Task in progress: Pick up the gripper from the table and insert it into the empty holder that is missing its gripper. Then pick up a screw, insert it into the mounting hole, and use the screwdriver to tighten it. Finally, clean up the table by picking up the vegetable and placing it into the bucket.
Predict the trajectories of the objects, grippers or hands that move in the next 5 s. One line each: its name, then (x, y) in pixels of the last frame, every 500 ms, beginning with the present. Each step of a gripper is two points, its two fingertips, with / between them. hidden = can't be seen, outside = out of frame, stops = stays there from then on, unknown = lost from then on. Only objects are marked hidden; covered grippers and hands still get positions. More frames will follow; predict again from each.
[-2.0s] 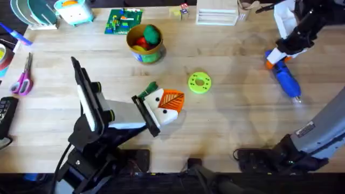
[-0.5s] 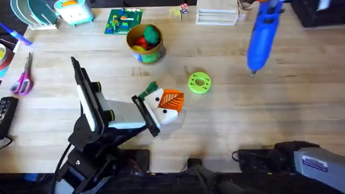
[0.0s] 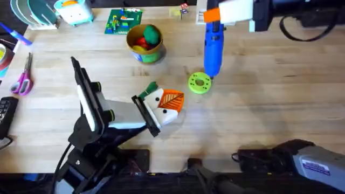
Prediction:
blue electric screwdriver: (215, 37) (252, 26) (184, 31) (158, 44) (151, 41) (156, 45) (155, 46) (155, 47) (154, 48) (190, 4) hidden
right gripper: (204, 17)/(210, 11) (249, 5)/(258, 0) (176, 19)/(184, 7) (140, 44)/(150, 30) (134, 41)/(144, 28) (138, 45)/(148, 30) (138, 45)/(147, 31) (137, 46)/(147, 32) (137, 46)/(147, 32) outside outside

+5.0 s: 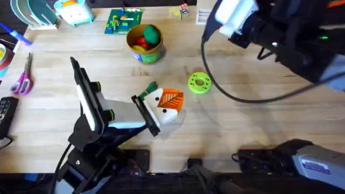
green toy vegetable: (147, 92) (147, 92) (147, 92) hidden hidden (147, 92) hidden (147, 92) (147, 92) (147, 92) (144, 61)
left gripper: (183, 92)/(184, 94) (183, 92)/(184, 94) (183, 92)/(184, 94) (180, 88)/(187, 99) (174, 82)/(193, 105) (159, 77)/(184, 97) (153, 68)/(177, 85) (145, 74)/(168, 93) (137, 81)/(158, 99) (141, 87)/(153, 98) (140, 58)/(149, 64)
right gripper: outside (213, 63)/(214, 50) (211, 68)/(212, 44) (212, 66)/(213, 43) (220, 56)/(220, 42) (225, 59)/(225, 48) (226, 58)/(226, 47) (231, 62)/(232, 51) stops

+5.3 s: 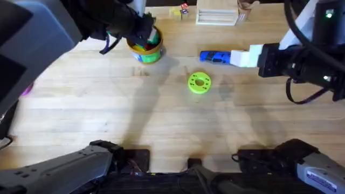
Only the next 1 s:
green toy vegetable: (142, 42) (140, 33) (140, 37)
left gripper: (139, 40)/(146, 44) (136, 32)/(144, 34) (131, 33)/(151, 35)
right gripper: (233, 64)/(234, 52) (233, 64)/(234, 52) (235, 73)/(235, 62)

